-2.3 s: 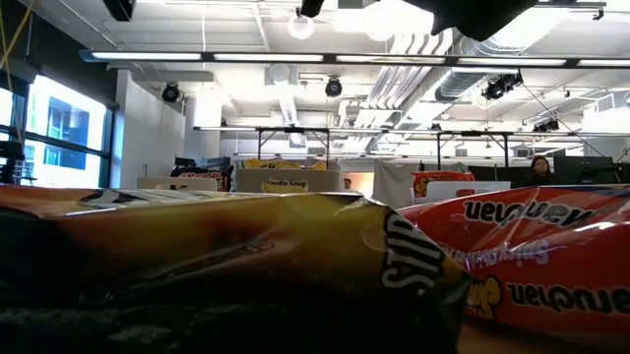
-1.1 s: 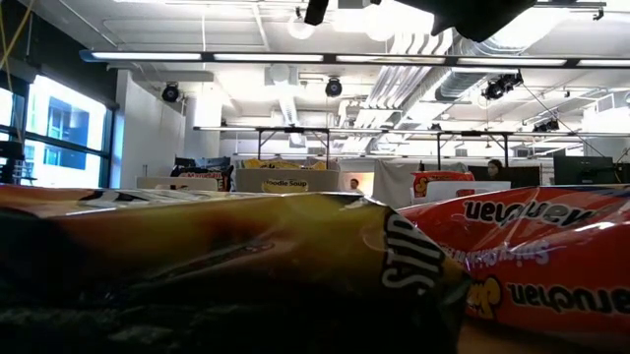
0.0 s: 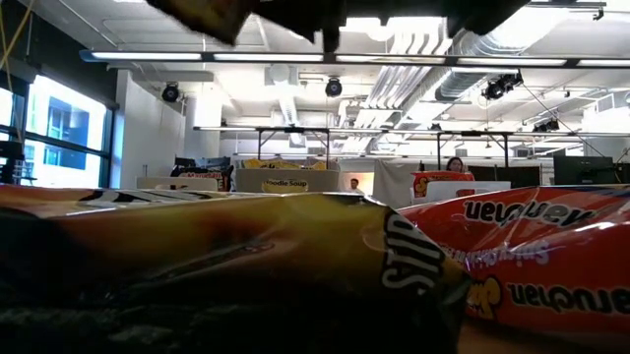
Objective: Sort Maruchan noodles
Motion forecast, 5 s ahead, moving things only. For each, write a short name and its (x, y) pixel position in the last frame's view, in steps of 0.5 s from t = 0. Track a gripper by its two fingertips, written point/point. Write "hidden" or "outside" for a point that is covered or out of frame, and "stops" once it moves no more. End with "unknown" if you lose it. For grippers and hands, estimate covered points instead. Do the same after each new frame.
dark Fire Noodle packet: (202, 6) (187, 54) (193, 126) (195, 151) (198, 166) (210, 159) (214, 161) (213, 171) (212, 180) (209, 187) (207, 191)
white plastic bin: (181, 204) (181, 204) (181, 204) (180, 204) (181, 204) (191, 204) stops
robot's left gripper: outside (191, 48)/(190, 48) (194, 122)/(193, 122) (192, 158)/(191, 159) (204, 157)/(203, 157) (218, 142)/(218, 142) (219, 145)/(218, 145) (217, 162)/(217, 162) (219, 166)/(219, 166) (217, 181)/(216, 181) (213, 181)/(211, 182)
robot's right gripper: outside/(249, 6) (297, 34)/(297, 35) (303, 43)/(304, 43) (306, 52)/(306, 52) stops

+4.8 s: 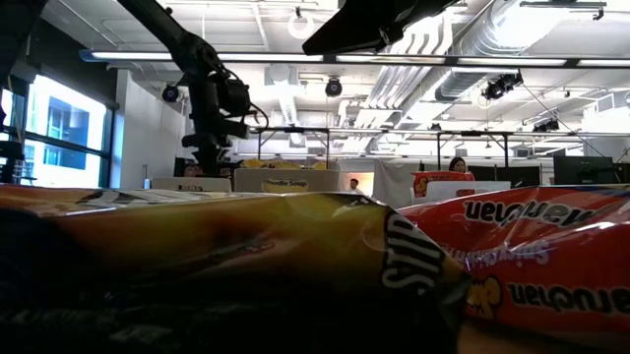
red-orange Saucy Noods packet: (527, 261) (527, 261) (527, 261) (527, 261) (527, 261) (533, 261) (515, 245) (487, 224) (477, 239) (479, 239) (484, 238)
robot's left gripper: (214, 181)/(213, 182) (220, 173)/(216, 175) (223, 135)/(222, 135) (223, 78)/(223, 78) (218, 39)/(218, 39) (212, 49)/(212, 49) (218, 57)/(218, 57) (220, 62)/(219, 61) (218, 103)/(215, 94) (250, 112)/(245, 96) (246, 109)/(240, 92)
robot's right gripper: (304, 50)/(304, 50) (304, 49)/(304, 49) (316, 77)/(316, 77) (400, 101)/(396, 106) (472, 165)/(435, 206) (457, 216)/(431, 248) (430, 221)/(426, 226) (387, 157)/(387, 157) (404, 137)/(404, 139) (360, 196)/(363, 216) (354, 219)/(355, 229)

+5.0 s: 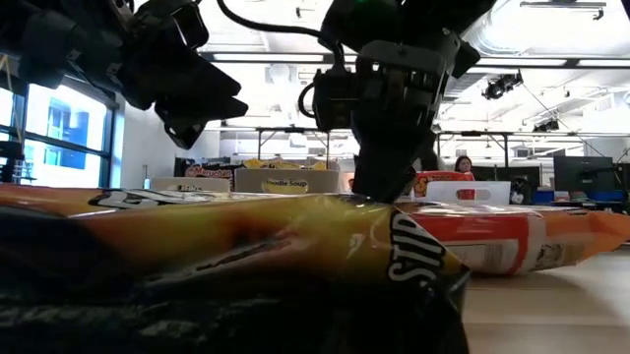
red-orange Saucy Noods packet: (484, 238) (438, 227) (404, 232) (394, 232) (396, 232) (404, 231) (414, 209) (415, 193) (339, 170) (308, 166) (293, 167)
black and yellow stir-fry noodle packet: (228, 275) (231, 274) (232, 273) (232, 273) (232, 273) (232, 273) (232, 273) (232, 273) (220, 273) (183, 274) (141, 275)
robot's left gripper: (246, 109)/(240, 92) (243, 113)/(238, 96) (255, 176)/(253, 148) (298, 213)/(307, 202) (310, 214)/(308, 214) (303, 216)/(302, 216) (315, 162)/(315, 162) (327, 128)/(327, 128) (338, 115)/(338, 115) (339, 116)/(339, 116) (331, 89)/(331, 89)
robot's right gripper: (354, 219)/(355, 229) (327, 203)/(327, 203) (316, 184)/(316, 184) (325, 180)/(325, 180) (346, 104)/(346, 105) (386, 82)/(376, 103) (409, 129)/(398, 142) (368, 123)/(349, 150) (398, 118)/(366, 164) (354, 121)/(337, 167) (340, 122)/(317, 162)

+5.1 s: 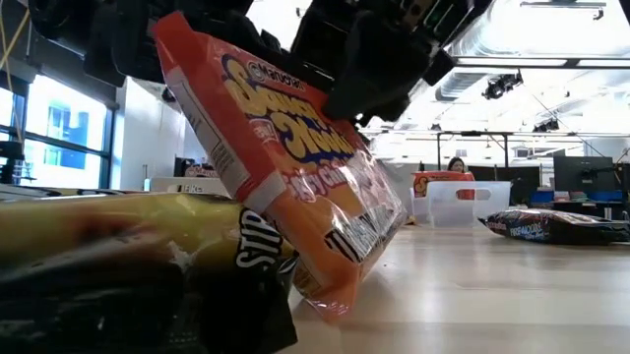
red-orange Saucy Noods packet: (290, 167) (303, 122) (315, 77) (329, 33) (333, 6) (321, 2) (317, 2) (317, 5) (317, 8) (319, 14) (319, 18)
black and yellow stir-fry noodle packet: (133, 275) (122, 275) (112, 274) (103, 273) stops
robot's left gripper: (331, 87)/(331, 87) (333, 85)/(333, 85) (283, 51)/(276, 43) (240, 63)/(236, 52) (262, 13)/outside outside outside outside outside (294, 17)/(295, 6) (294, 19)/(294, 8)
robot's right gripper: (327, 115)/(305, 155) (326, 126)/(301, 160) (320, 94)/(304, 117) (354, 21)/(348, 33) outside outside outside outside outside outside/(319, 20) outside/(323, 18)

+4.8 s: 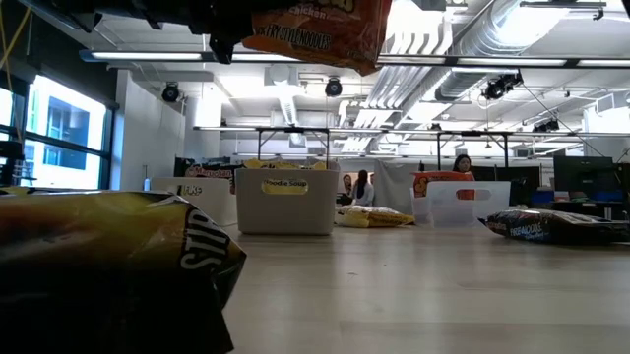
red-orange Saucy Noods packet: (320, 18) (318, 20) (377, 34) (429, 64) (453, 134) (452, 171) (448, 182) (449, 193) stops
robot's left gripper: (294, 16)/(294, 4) (295, 24)/(295, 10) (288, 47)/(288, 28) (284, 52)/(282, 36) (288, 63)/(287, 57) (267, 89)/(266, 86) stops
robot's right gripper: outside/(322, 19) (323, 2)/(322, 14) (375, 29)/(371, 32) (427, 60)/(424, 59) (447, 131)/(444, 130) (448, 164)/(446, 163) (444, 177)/(442, 176) (449, 192)/(446, 189) (446, 191)/(441, 186) (441, 173)/(437, 167) (453, 156)/(453, 155)

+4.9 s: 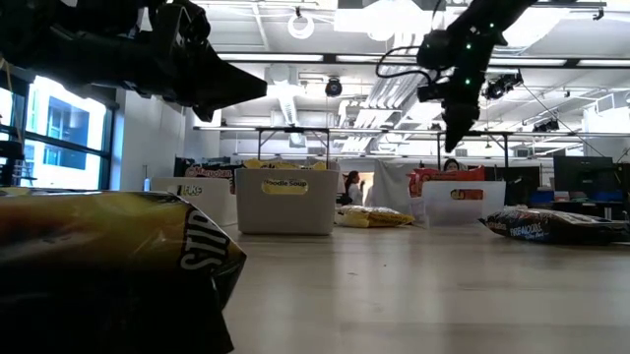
yellow noodle soup packet: hidden hidden hidden hidden hidden hidden hidden hidden hidden (119, 145) (258, 136)
robot's left gripper: (267, 91)/(267, 88) (266, 92)/(266, 89) (266, 92)/(266, 89) (266, 95)/(266, 92) (265, 97)/(265, 95) (220, 115)/(216, 113) (1, 139)/outside (16, 221)/outside (36, 209)/(33, 210) (183, 91)/(183, 91) (284, 55)/(284, 55)
robot's right gripper: (448, 152)/(448, 149) (469, 190)/(469, 189) (469, 199)/(469, 199) (448, 165)/(448, 165) (431, 114)/(431, 114) (434, 78)/(434, 78) (437, 71)/(437, 71) (437, 70)/(437, 70) (434, 50)/(434, 51) (423, 74)/(424, 84) (367, 76)/(379, 98)

